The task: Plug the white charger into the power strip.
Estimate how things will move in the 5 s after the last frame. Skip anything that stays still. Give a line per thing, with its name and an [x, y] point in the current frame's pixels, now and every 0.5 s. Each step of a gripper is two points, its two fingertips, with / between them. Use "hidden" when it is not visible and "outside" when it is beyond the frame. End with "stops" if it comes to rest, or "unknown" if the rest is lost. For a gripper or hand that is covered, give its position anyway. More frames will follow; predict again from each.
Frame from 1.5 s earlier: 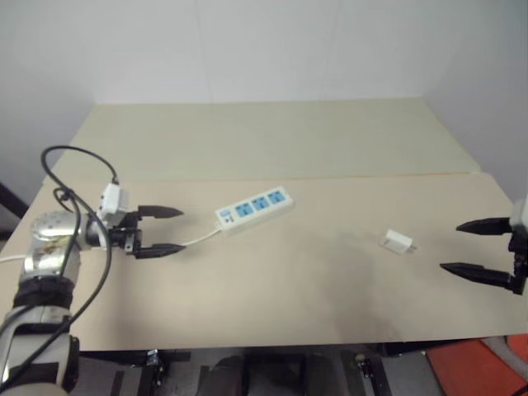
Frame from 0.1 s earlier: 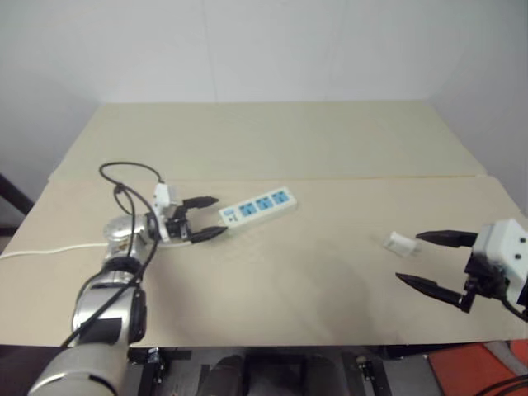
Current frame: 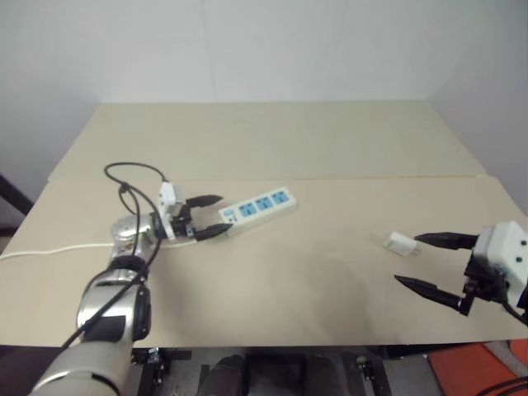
white power strip with blue sockets: [258, 210] [259, 210] [261, 210] [263, 210] [271, 227] [280, 243] [279, 246] stops
left gripper: [224, 198]/[233, 224] [227, 202]/[238, 225] [231, 206]/[243, 226] [234, 210]/[247, 229] [242, 219]/[250, 243] [249, 229]/[252, 257] [249, 231]/[252, 259] stops
right gripper: [413, 238]/[394, 276] [416, 240]/[395, 278] [419, 242]/[396, 280] [421, 243]/[397, 282] [420, 238]/[397, 276] [418, 233]/[398, 269] [414, 224]/[399, 255] [398, 224]/[387, 250] [392, 226]/[384, 252] [391, 229]/[384, 247] [389, 228]/[384, 245]

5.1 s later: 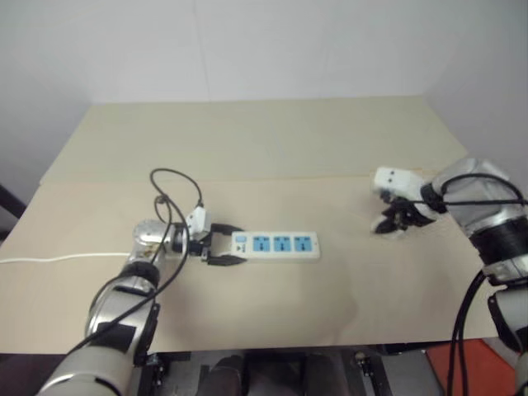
white power strip with blue sockets: [276, 247] [277, 250] [277, 254] [277, 257] stops
white charger: [388, 228] [352, 221] [317, 215] [288, 208] [271, 213] [264, 223] [260, 228] [257, 235] [260, 237] stops
left gripper: [245, 231]/[248, 260] [246, 234]/[248, 264] [247, 238]/[248, 268] [247, 240]/[248, 270] stops
right gripper: [381, 214]/[374, 232] [347, 208]/[339, 224] [312, 202]/[305, 216] [284, 194]/[278, 207] [268, 198]/[262, 211] [262, 208]/[255, 221] [259, 214]/[250, 227] [257, 221]/[248, 234] [259, 223]/[252, 236] stops

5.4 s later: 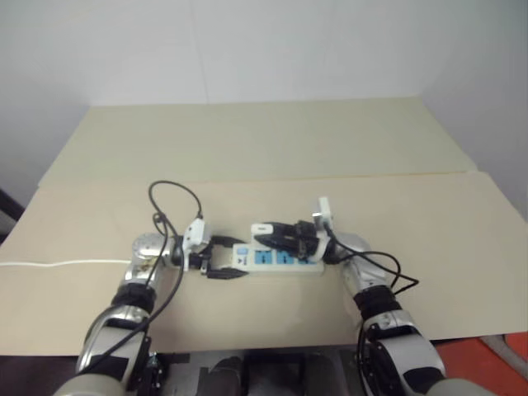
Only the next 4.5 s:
right gripper: [261, 224]/[253, 237] [262, 226]/[254, 239] [262, 226]/[256, 240] [261, 229]/[256, 242] [260, 231]/[256, 245] [261, 232]/[257, 247] [263, 234]/[258, 249] [263, 234]/[259, 250] [276, 227]/[273, 252] [281, 224]/[277, 254]

